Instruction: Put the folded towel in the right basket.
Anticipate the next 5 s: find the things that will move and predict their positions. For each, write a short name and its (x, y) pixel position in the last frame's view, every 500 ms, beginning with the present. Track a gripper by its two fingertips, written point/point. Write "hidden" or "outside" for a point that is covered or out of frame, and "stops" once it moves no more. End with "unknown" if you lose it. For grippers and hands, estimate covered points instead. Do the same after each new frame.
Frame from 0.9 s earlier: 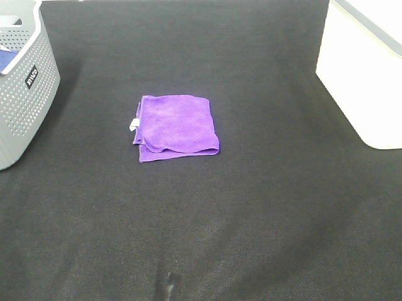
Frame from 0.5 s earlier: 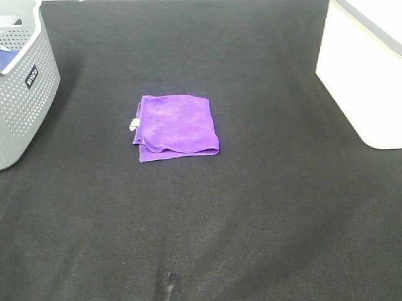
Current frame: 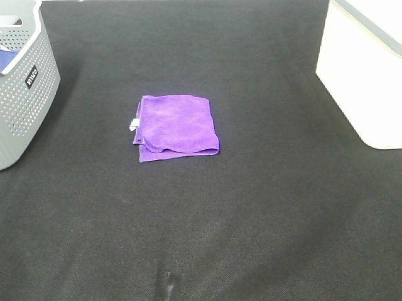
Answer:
black robot gripper: outside outside outside outside outside outside outside outside (263, 46)/(313, 73) (201, 68)/(242, 90) (197, 94)/(232, 114)

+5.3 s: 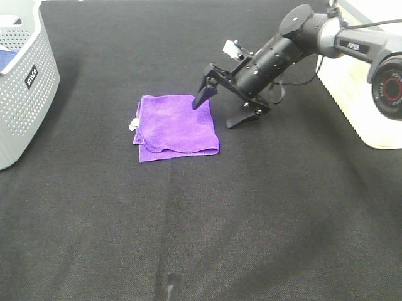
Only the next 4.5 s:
folded purple towel: (177, 127) (172, 125) (203, 77) hidden hidden hidden hidden hidden hidden hidden
black robot gripper: (194, 108)/(227, 127) (163, 120)/(188, 124) (195, 61)/(202, 64) outside outside outside outside outside outside outside

